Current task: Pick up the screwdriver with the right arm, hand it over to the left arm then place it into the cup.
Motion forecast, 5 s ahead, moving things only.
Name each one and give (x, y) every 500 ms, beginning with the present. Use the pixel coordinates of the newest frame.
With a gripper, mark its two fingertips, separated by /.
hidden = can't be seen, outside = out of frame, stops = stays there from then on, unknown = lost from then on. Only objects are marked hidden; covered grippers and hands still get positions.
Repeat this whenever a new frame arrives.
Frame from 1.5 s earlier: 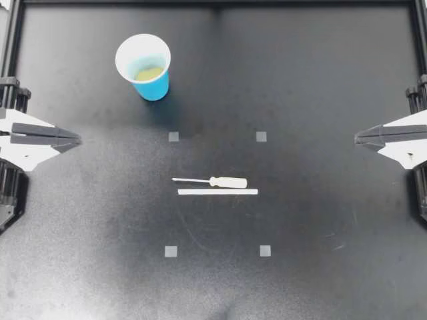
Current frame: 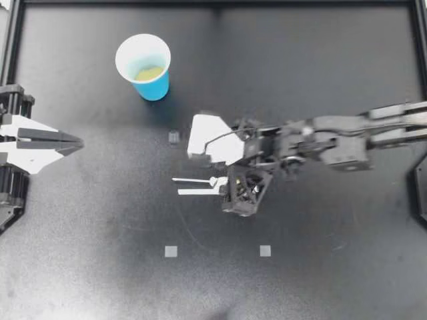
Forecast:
yellow-handled screwdriver: (211, 182) (211, 182) (211, 182) (207, 171) (201, 158) (192, 150) (186, 152) (183, 151) (182, 148) (166, 115) (143, 66)
robot's left gripper: (72, 140)/(72, 146) (72, 141)/(72, 147) (72, 141)/(72, 147) (88, 141)/(87, 157) (106, 122)/(104, 168) (147, 122)/(146, 166) (167, 119)/(166, 163) (168, 138)/(168, 142) (169, 138)/(169, 141) (159, 124)/(159, 127) (122, 41)/(124, 44)
robot's right gripper: (215, 193)/(220, 162) (215, 196)/(219, 166) (218, 187)/(219, 175) (215, 182)/(215, 176) (212, 169)/(214, 163) (202, 156)/(202, 149) (197, 158)/(197, 151) (195, 158)/(196, 151) (190, 163)/(192, 143) (201, 168)/(205, 128) (230, 157)/(231, 115)

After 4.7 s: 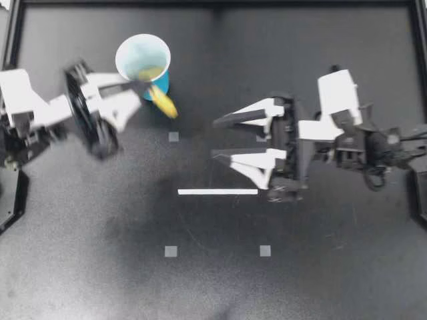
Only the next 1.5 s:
yellow-handled screwdriver: (157, 94) (134, 47) (147, 58) (145, 69)
robot's left gripper: (142, 86)/(143, 88) (122, 36)/(124, 38) (135, 33)/(142, 40) (131, 31)/(148, 48)
robot's right gripper: (220, 158)/(222, 117) (230, 156)/(231, 115) stops

